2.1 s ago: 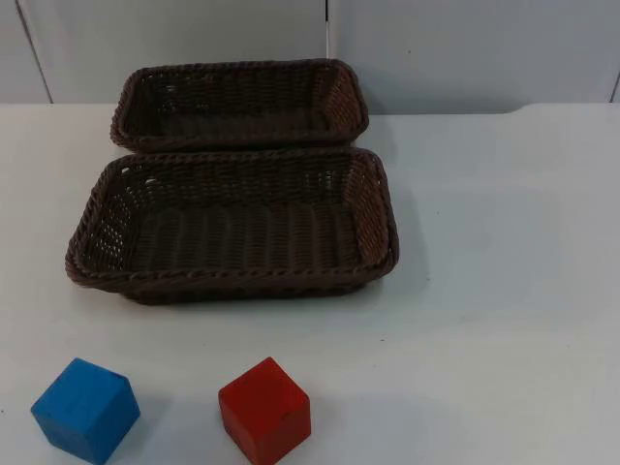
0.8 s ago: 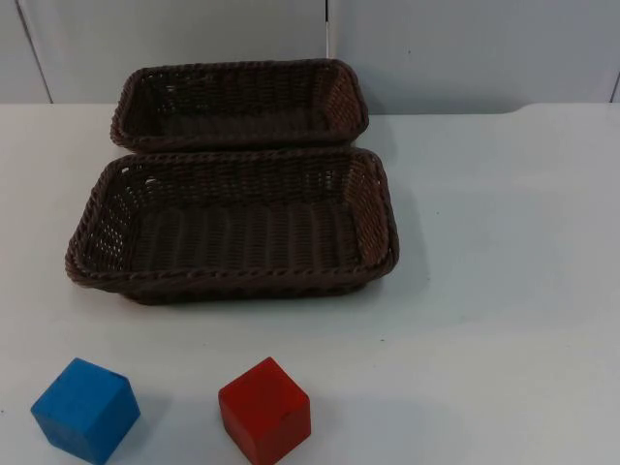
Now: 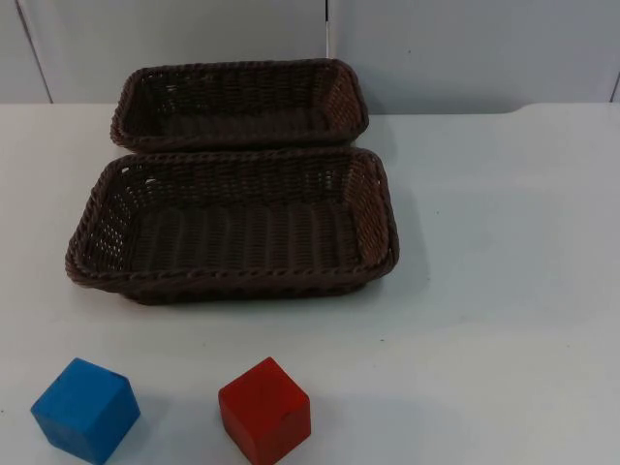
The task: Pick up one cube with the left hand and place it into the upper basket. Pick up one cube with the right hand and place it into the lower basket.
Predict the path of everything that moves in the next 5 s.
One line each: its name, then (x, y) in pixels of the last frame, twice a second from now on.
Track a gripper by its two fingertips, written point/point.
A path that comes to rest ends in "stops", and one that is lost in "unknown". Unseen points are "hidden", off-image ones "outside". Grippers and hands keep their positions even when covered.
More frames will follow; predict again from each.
blue cube: (86, 411) (86, 411) (86, 411) (86, 411) (86, 411) (86, 411) (86, 411) (86, 411) (83, 399) (57, 314) (36, 245)
robot's left gripper: outside outside outside outside/(52, 324) outside/(89, 380) (24, 340)/(117, 372) (35, 366)/(125, 398) (49, 408)/(133, 442) (61, 425)/(107, 445) (32, 336)/(84, 353) outside/(33, 245)

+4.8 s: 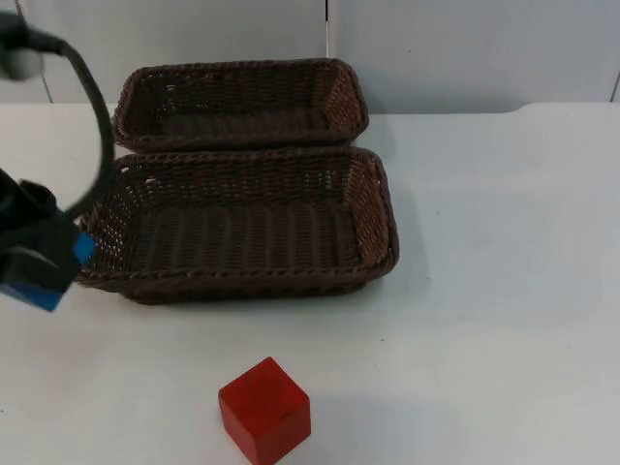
blue cube: (40, 258) (29, 221) (18, 185) (43, 160) (114, 114) (181, 83) (212, 76) (201, 74) (204, 92) (207, 110) (207, 110)
robot's left gripper: outside/(52, 278) outside/(20, 224) outside/(28, 202) (3, 184)/(63, 199) (94, 121)/(146, 131) (179, 84)/(223, 92) (212, 79)/(249, 86) (196, 91)/(230, 94) (200, 118)/(233, 121) (192, 116)/(247, 117) (175, 26)/(237, 26)

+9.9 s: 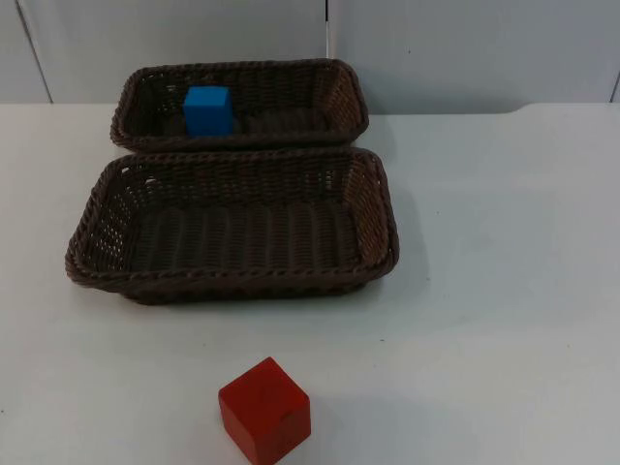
red cube: (264, 411) (264, 411) (264, 411) (264, 411) (264, 411) (264, 411) (264, 411) (264, 411) (264, 411) (260, 403) (256, 395)
robot's right gripper: outside outside outside outside (534, 294)/(618, 270) (355, 329)/(446, 289) (252, 383)/(354, 319) (235, 421)/(332, 355) (216, 438)/(307, 373) outside/(303, 408) (239, 460)/(283, 424)

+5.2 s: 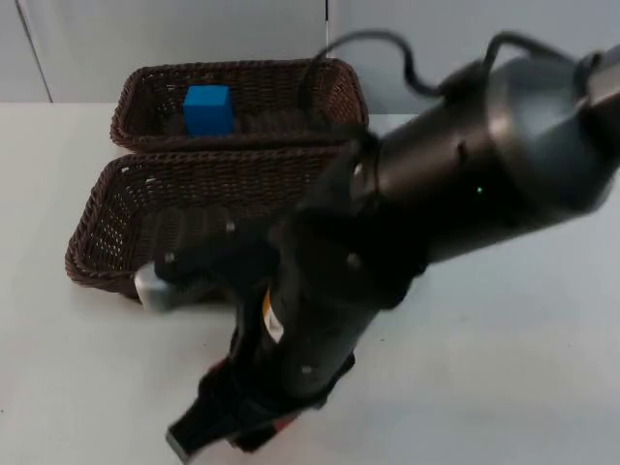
red cube: (255, 392) (253, 336) (251, 280) (257, 224) (298, 173) (339, 122) (313, 187) (295, 227) (291, 230) stops
robot's right gripper: (234, 438)/(280, 403) (216, 295)/(270, 262) (218, 279)/(273, 246) (224, 274)/(277, 238) (285, 213)/(334, 189) (316, 147)/(361, 131) (271, 200)/(310, 185) (272, 252)/(315, 233) (256, 192)/(317, 170) (259, 32)/(333, 17) outside

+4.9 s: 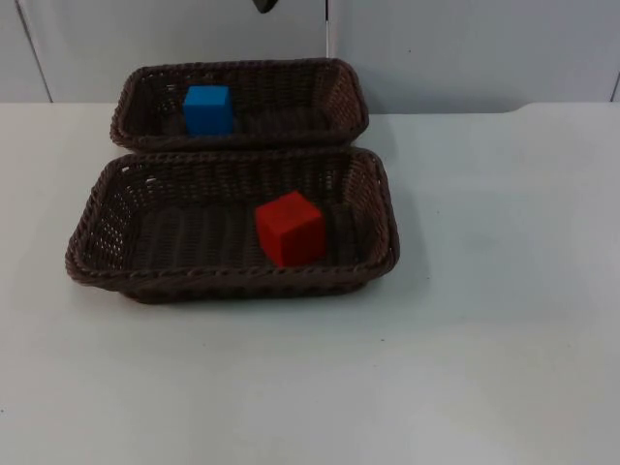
robot's right gripper: outside outside (434, 2)/outside outside outside outside outside outside outside outside outside

